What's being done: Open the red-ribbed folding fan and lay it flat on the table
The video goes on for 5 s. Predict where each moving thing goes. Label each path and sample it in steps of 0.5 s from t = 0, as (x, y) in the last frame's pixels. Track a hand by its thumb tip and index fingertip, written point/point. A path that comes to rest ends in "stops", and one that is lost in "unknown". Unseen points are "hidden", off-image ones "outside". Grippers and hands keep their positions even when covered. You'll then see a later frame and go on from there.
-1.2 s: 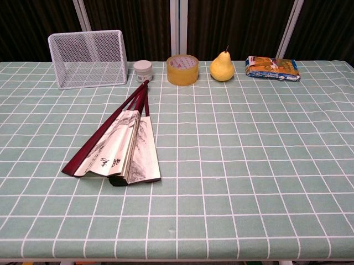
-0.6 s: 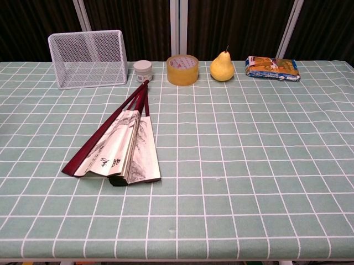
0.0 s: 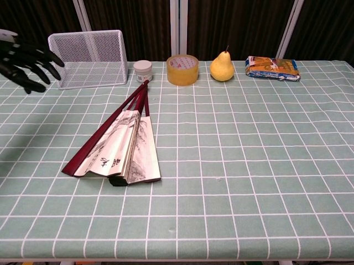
red-ribbed folding fan: (122, 144) (122, 144) (122, 144) (123, 145) (123, 147) (114, 147) (112, 127) (115, 96) (118, 63) (130, 62) (125, 64)
left robot hand: (44, 89)/(63, 65) (93, 97)/(102, 82) (110, 113)/(114, 99) (122, 121)/(124, 107) (125, 122)/(122, 110) (123, 115)/(119, 106) (126, 90)/(121, 82) (129, 49)/(122, 43) (131, 4)/(122, 2) (136, 0)/(126, 0) (139, 0)/(126, 1)
right robot hand: outside outside outside outside outside outside (343, 76)/(347, 55) (292, 75)/(288, 52) (227, 75)/(215, 47) (171, 87)/(173, 54) (164, 71)/(167, 54)

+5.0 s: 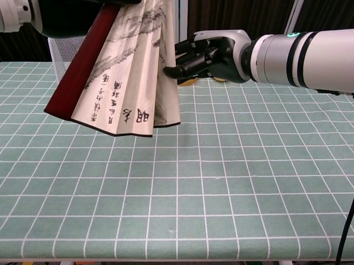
red-ribbed folding fan: (125, 64) (148, 62) (150, 72) (152, 67) (152, 56) (151, 40) (151, 36) (153, 59) (160, 84) (171, 104) (183, 124)
left robot hand: (139, 0)/(126, 1) (130, 16)/(117, 19) (117, 40)/(107, 30) (95, 56)/(91, 36) (74, 48)/(68, 28) (61, 31)/(53, 15) (64, 38)/(59, 25) (74, 71)/(68, 62) (71, 105)/(89, 70) (65, 105)/(97, 51) (52, 85)/(76, 29)
right robot hand: (164, 71)/(167, 54) (181, 59)/(180, 43) (197, 63)/(195, 44) (218, 51)/(213, 33) (234, 30)/(230, 13) (246, 10)/(244, 0) (255, 18)/(250, 12) (257, 52)/(247, 42) (260, 77)/(252, 70) (270, 106)/(265, 100) (297, 138)/(270, 98)

